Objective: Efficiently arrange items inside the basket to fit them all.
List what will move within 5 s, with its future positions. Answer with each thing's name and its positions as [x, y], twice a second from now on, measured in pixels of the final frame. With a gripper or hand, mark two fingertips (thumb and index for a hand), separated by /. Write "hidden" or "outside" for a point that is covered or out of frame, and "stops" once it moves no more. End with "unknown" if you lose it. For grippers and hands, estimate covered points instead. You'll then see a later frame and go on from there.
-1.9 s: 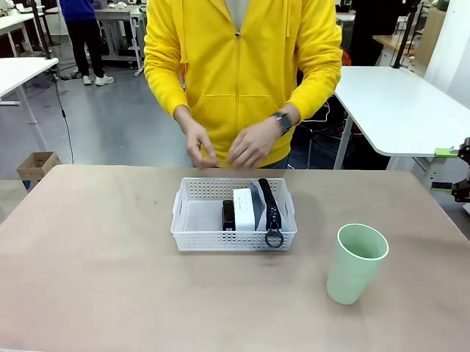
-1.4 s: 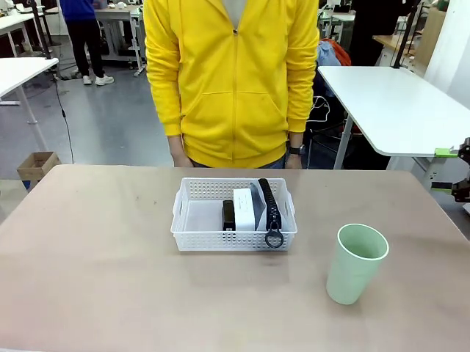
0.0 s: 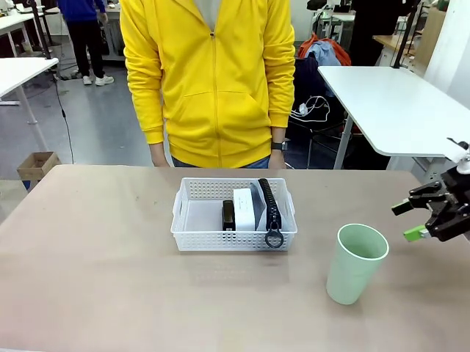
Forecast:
light green plastic cup: [356, 263] [356, 263] [356, 263] [356, 263] [356, 263] [355, 264] [355, 265] [355, 267] [353, 265] [353, 264] [356, 239]
hand on the left: [170, 175]/[167, 185] [173, 174]/[170, 184] [172, 174]/[169, 184] [171, 173]/[168, 184] [173, 173]/[170, 184] [182, 174]/[179, 185] [191, 175]/[188, 185] [192, 174]/[189, 184] stops
hand on the right: [268, 177]/[271, 188] [266, 176]/[269, 186] [267, 174]/[271, 184] [267, 173]/[271, 183] [269, 173]/[273, 184] [275, 176]/[278, 187] [282, 179]/[284, 189] stops
robot's right gripper: [394, 213]/[405, 235] [382, 234]/[401, 261] [381, 238]/[400, 266] [372, 219]/[387, 250] [353, 234]/[373, 267] [342, 249]/[370, 283] [333, 258]/[363, 293] [330, 263]/[362, 298] [331, 248]/[361, 283] [338, 257]/[348, 269] [339, 256]/[348, 268]

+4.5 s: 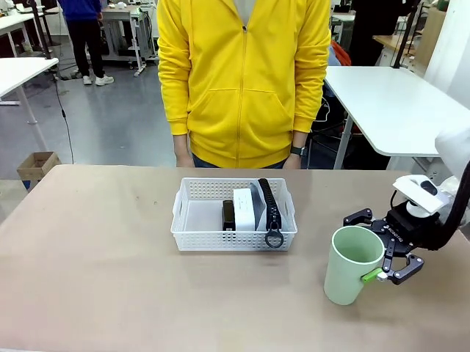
light green plastic cup: [353, 264] [356, 239] [357, 210] [352, 183] [333, 176] [288, 153] [223, 181] [221, 193] [215, 195] [208, 194] [204, 197]
robot's right gripper: [338, 257]/[348, 269] [339, 256]/[348, 268] [349, 181]/[360, 197] [341, 162]/[350, 175] [338, 161]/[348, 173] [284, 131]/[290, 129] [226, 172]/[204, 163] [229, 194]/[198, 190] [228, 194]/[197, 191] [222, 188]/[189, 179] [223, 192]/[190, 183]

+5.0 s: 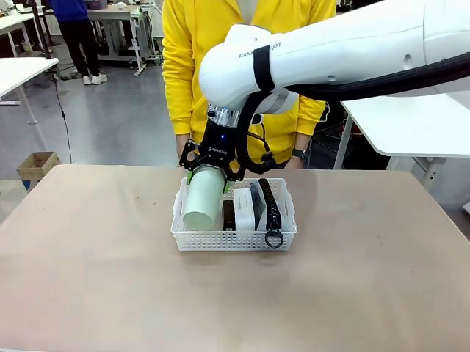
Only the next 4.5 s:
light green plastic cup: [204, 197] [206, 199] [204, 206] [205, 212] [206, 212] [205, 211] [204, 213] [203, 212] [199, 212] [198, 212]
robot's right gripper: [223, 192]/[190, 183] [224, 191]/[192, 185] [219, 199]/[188, 197] [221, 206]/[189, 205] [221, 206]/[190, 205] [222, 205]/[190, 204] [222, 206]/[189, 205] [225, 182]/[191, 178] [287, 150]/[262, 128] [356, 191]/[366, 159]

